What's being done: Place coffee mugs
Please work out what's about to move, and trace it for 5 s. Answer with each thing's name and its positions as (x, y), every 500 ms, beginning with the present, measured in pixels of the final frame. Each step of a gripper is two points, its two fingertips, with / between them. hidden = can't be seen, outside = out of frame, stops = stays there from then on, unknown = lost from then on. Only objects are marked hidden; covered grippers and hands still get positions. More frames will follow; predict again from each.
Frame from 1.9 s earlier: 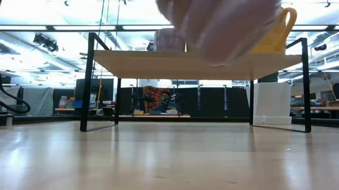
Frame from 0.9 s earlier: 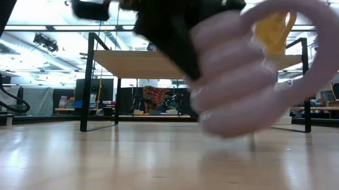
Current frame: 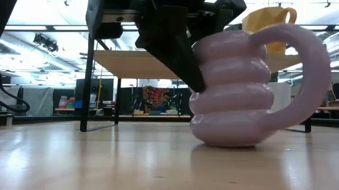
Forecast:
pink ribbed mug: (249, 86) (245, 91) (245, 91) (245, 91) (245, 91) (245, 91) (245, 91) (241, 92) (233, 94) (231, 94) (222, 59)
robot's left gripper: (218, 85)/(198, 92) (213, 56)/(191, 61) (178, 42)/(162, 43) outside outside outside (80, 7)/outside (78, 11)/(66, 1) (80, 29)/(70, 21) stops
robot's right gripper: outside outside outside outside outside outside outside/(200, 16) (216, 45)/(209, 59) (209, 68)/(208, 74) (215, 69)/(214, 72) (201, 31)/(201, 35)

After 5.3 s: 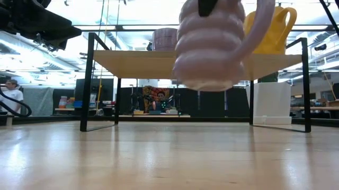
pink ribbed mug: (217, 37) (211, 13) (208, 11) (203, 11) (203, 12) (213, 16) (223, 22) (221, 24) (221, 26) stops
robot's right gripper: (203, 7)/(204, 12) outside outside outside outside/(197, 1) outside (216, 5)/(216, 8) (214, 9)/(215, 12) (209, 15)/(211, 19) outside/(213, 10) outside

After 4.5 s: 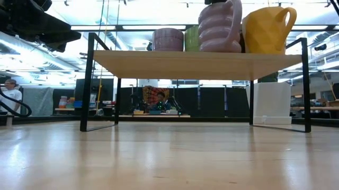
robot's left gripper: (80, 35)/(70, 28) (80, 35)/(70, 28) (80, 35)/(70, 28) (83, 28)/(73, 22) (70, 30)/(58, 19) (35, 38)/(21, 21) (16, 10)/outside outside outside outside outside
robot's right gripper: outside/(213, 10) outside outside outside outside outside outside outside outside outside outside

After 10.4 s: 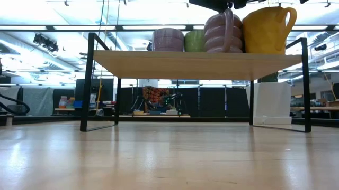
teal mug: hidden (122, 0) (124, 10) (127, 20) (127, 24) (128, 29) (130, 32) (133, 35) (135, 36) stops
robot's left gripper: outside outside outside (116, 11)/(114, 10) (116, 16)/(114, 14) (118, 24)/(116, 23) (124, 30)/(122, 29) (127, 35)/(125, 34) (128, 36)/(125, 34) (133, 34)/(125, 29) outside

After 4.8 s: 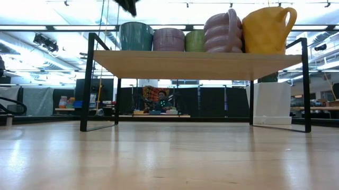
robot's left gripper: (135, 16)/(128, 11) outside outside outside outside outside outside outside outside outside outside

